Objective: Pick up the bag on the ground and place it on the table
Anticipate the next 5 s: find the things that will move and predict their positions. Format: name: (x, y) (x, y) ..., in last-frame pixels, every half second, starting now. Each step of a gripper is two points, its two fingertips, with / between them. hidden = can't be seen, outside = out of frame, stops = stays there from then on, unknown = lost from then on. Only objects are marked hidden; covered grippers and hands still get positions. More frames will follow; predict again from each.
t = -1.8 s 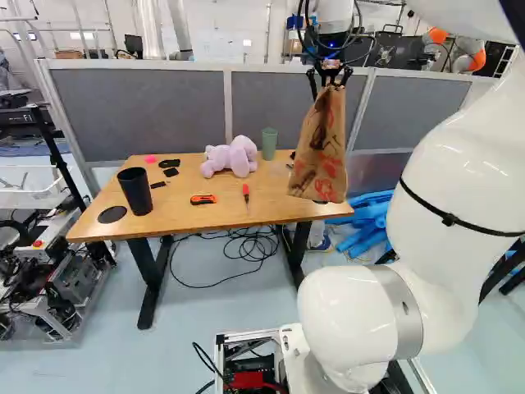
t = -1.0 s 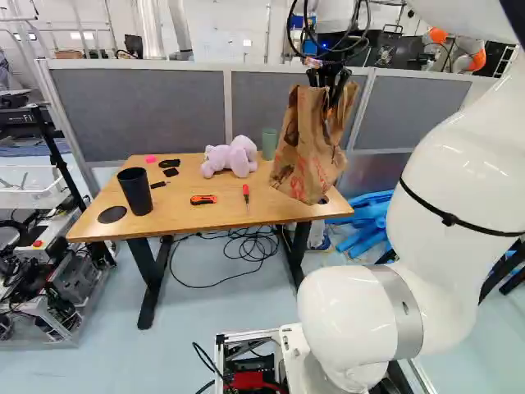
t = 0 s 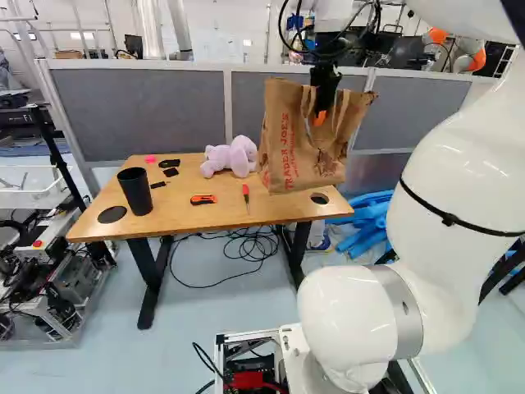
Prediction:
brown paper bag: (309, 137) (306, 138) (307, 145) (308, 153) (308, 159) (306, 163) stops
robot's right gripper: (316, 126)/(316, 127) (310, 131)/(310, 132) (305, 138)/(306, 138) (309, 148)/(309, 148) (312, 153)/(312, 154) (311, 158)/(311, 159) (311, 158)/(311, 159) (309, 149)/(315, 161) (309, 141)/(316, 155) (310, 131)/(318, 148) (311, 121)/(319, 139)

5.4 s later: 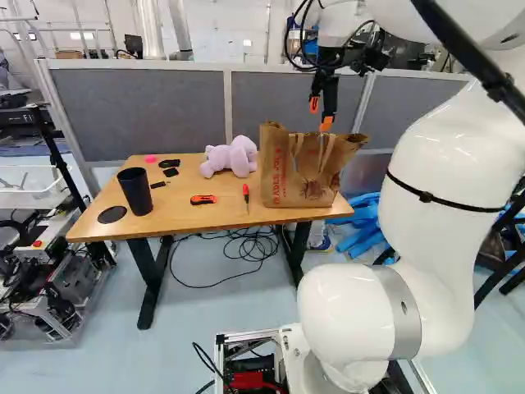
brown paper bag: (304, 166) (304, 165) (304, 163) (303, 155) (298, 148) (294, 144) stops
robot's right gripper: (312, 114)/(321, 132) (315, 107)/(326, 124) (315, 107)/(326, 124) (315, 107)/(326, 124) (315, 107)/(326, 124) (315, 107)/(326, 124) (315, 107)/(325, 125) (311, 110)/(324, 129) (306, 115)/(321, 136) (298, 121)/(317, 145) (290, 130)/(312, 154)

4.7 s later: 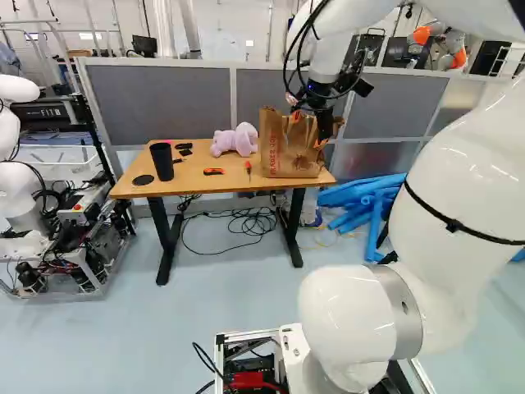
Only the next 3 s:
robot's right gripper: (295, 124)/(315, 148) (286, 134)/(310, 157) (279, 144)/(307, 164) (274, 155)/(305, 169) (272, 164)/(305, 172) (271, 170)/(306, 174) (271, 175)/(307, 175)

